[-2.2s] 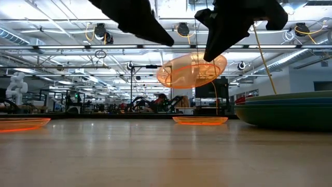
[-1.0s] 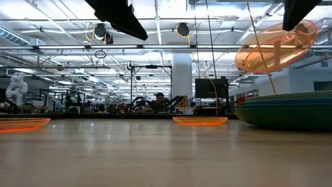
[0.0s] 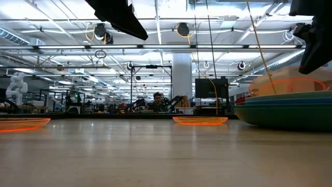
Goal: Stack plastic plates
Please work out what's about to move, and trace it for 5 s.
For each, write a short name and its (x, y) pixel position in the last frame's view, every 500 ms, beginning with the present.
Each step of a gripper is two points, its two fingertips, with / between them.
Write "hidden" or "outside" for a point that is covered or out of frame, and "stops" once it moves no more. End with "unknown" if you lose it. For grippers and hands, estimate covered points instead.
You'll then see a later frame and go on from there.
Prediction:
robot's left gripper: (147, 38)/(145, 35) (147, 38)/(146, 35) (150, 36)/(149, 32) (157, 33)/(157, 29) (159, 32)/(159, 29) (166, 29)/(167, 26) (187, 63)/(190, 63) (199, 87)/(204, 87) (199, 109)/(205, 113) (195, 119)/(200, 125) (195, 123)/(199, 128)
robot's right gripper: (300, 73)/(298, 73) (302, 73)/(297, 73) (307, 74)/(301, 75) (267, 48)/(263, 49) (238, 34)/(233, 34) (245, 32)/(241, 35) (262, 22)/(256, 27) (266, 21)/(259, 26) stops

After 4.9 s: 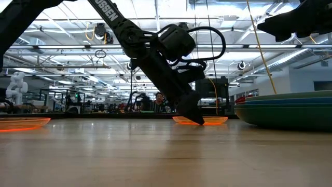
translucent orange plastic plate: (200, 121) (200, 121) (196, 119) (192, 116) (190, 116) (189, 118) (189, 121) (189, 121) (189, 121) (190, 121) (192, 120)
robot's left gripper: (194, 123)/(199, 128) (197, 124)/(199, 126) (197, 124)/(198, 125) (195, 121)/(196, 122) (197, 87)/(198, 87) (191, 61)/(191, 62) (178, 70)/(178, 71) (149, 58)/(149, 59) (130, 32)/(130, 32) (112, 25)/(112, 25) (111, 25)/(111, 24)
robot's right gripper: (265, 22)/(259, 27) (265, 23)/(259, 27) (265, 22)/(259, 27) (265, 22)/(259, 27) (262, 26)/(256, 30) (252, 24)/(247, 29) (228, 24)/(225, 28) (208, 49)/(208, 50) (187, 76)/(189, 75) (186, 113)/(188, 110) (186, 128)/(188, 124)

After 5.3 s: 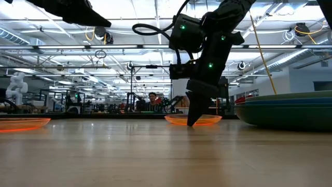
translucent orange plastic plate: (193, 120) (192, 120) (192, 120) (188, 110) (196, 91) (231, 81) (279, 78) hidden hidden hidden hidden
robot's left gripper: (111, 25)/(111, 25) (111, 25)/(111, 25) (111, 25)/(110, 25) (111, 26)/(110, 26) (110, 28)/(110, 27) (110, 28)/(109, 28) (110, 28)/(109, 28) (110, 28)/(109, 28) (109, 29)/(109, 28) (101, 43)/(101, 42) (88, 56)/(88, 54)
robot's right gripper: (186, 128)/(188, 124) (187, 127)/(188, 126) (186, 125)/(187, 125) (182, 104)/(182, 104) (188, 83)/(188, 83) (234, 61)/(234, 61) (291, 59)/(291, 59) (297, 68)/(296, 68) (248, 50)/(247, 50) (229, 29)/(227, 30) (227, 14)/(224, 17)

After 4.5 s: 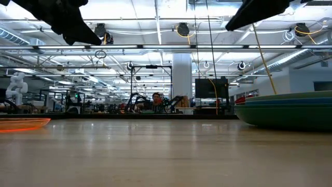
translucent orange plate with tape strip: (10, 124) (10, 124) (10, 124) (10, 124) (10, 124) (14, 125) (22, 125) (25, 126) stops
robot's left gripper: (101, 43)/(101, 42) (88, 56)/(88, 54) (45, 92)/(46, 91) (30, 107)/(30, 107) (7, 109)/(7, 108) (15, 128)/(14, 129) (63, 117)/(62, 116) (58, 104)/(56, 104) (57, 104)/(55, 104) (53, 104)/(51, 104) (64, 103)/(54, 104)
robot's right gripper: (229, 29)/(227, 30) (227, 14)/(224, 17) (230, 16)/(228, 18) (230, 18)/(228, 20) (230, 19)/(228, 21) (230, 18)/(228, 21) (230, 18)/(228, 21) (230, 18)/(228, 21) (231, 19)/(228, 22) (231, 22)/(229, 24) (231, 22)/(229, 24)

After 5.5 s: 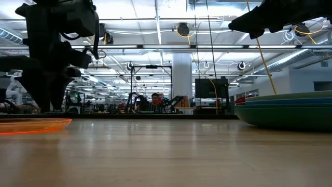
translucent orange plate with tape strip: (25, 126) (25, 126) (25, 126) (25, 126) (29, 125) (35, 125) (89, 108) (137, 77) (148, 68) (150, 64) (155, 59)
robot's left gripper: (58, 109)/(47, 112) (63, 109)/(54, 111) (58, 118)/(48, 121) (56, 123)/(46, 126) (53, 123)/(50, 125) (55, 122)/(55, 122) (95, 93)/(95, 93) (128, 58)/(128, 58) (134, 51)/(134, 51) (133, 50)/(133, 50) (137, 46)/(137, 46)
robot's right gripper: (231, 23)/(229, 25) (231, 23)/(229, 25) (231, 23)/(229, 25) (231, 23)/(229, 25) (231, 22)/(229, 25) (231, 22)/(229, 25) (230, 24)/(228, 27) (213, 27)/(212, 29) (192, 36)/(194, 37) (170, 33)/(177, 35) (173, 37)/(178, 39)

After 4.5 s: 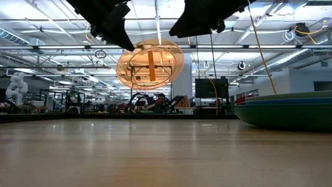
translucent orange plate with tape strip: (150, 64) (155, 59) (157, 58) (157, 57) (157, 58) (157, 60) (159, 62) (160, 64) (178, 66) (238, 70) (292, 64)
robot's left gripper: (133, 50)/(133, 50) (137, 46)/(137, 46) (139, 44)/(139, 44) (139, 43)/(139, 43) (139, 44)/(140, 43) (139, 44)/(140, 44) (138, 46)/(139, 45) (138, 47)/(139, 47) (132, 48)/(134, 47) (117, 50)/(119, 50) (117, 50)/(119, 49)
robot's right gripper: (170, 33)/(177, 35) (173, 37)/(178, 39) (174, 38)/(177, 39) (176, 40)/(176, 40) (175, 41)/(175, 41) (175, 42)/(175, 42) (176, 44)/(176, 44) (177, 44)/(177, 44) (180, 45)/(180, 45) (233, 55)/(233, 55) (281, 50)/(281, 50)

